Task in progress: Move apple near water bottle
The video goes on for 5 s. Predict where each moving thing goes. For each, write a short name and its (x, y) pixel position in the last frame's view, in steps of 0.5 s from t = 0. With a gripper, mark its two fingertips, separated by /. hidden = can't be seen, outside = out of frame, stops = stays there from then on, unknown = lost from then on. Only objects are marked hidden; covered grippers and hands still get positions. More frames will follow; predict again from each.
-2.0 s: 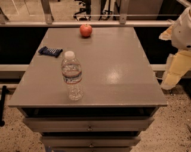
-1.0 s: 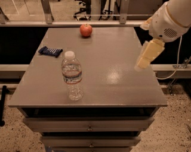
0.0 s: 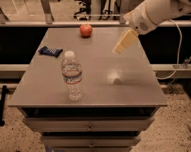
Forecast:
robot gripper: (114, 52)/(124, 17) (102, 44)/(115, 17) (92, 39)/(108, 20) (86, 36)/(103, 21) (80, 34)/(98, 22) (78, 33)/(96, 22) (78, 33)/(95, 23) (77, 32)/(92, 23) (78, 31)/(88, 25) (79, 31)/(86, 26) (82, 29)/(88, 24)

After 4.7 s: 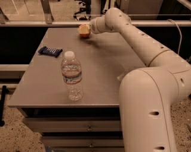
red apple: (85, 31) (89, 28) (93, 31) (97, 36) (98, 40) (98, 44) (98, 49) (99, 57) (100, 67) (99, 76) (97, 82)
robot gripper: (79, 31)/(86, 26) (84, 28)/(90, 23) (88, 32)/(94, 25) (93, 39)/(98, 29) (95, 45)/(99, 33) (95, 49)/(99, 35) (97, 55)/(98, 41) (99, 62)/(97, 48) (102, 73)/(96, 58) (103, 82)/(94, 66) (100, 88)/(92, 72)

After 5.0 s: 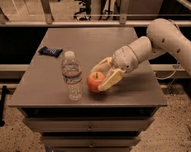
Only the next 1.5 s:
robot gripper: (100, 88)/(92, 72) (102, 92)/(92, 68) (105, 95)/(92, 64) (106, 97)/(92, 61)

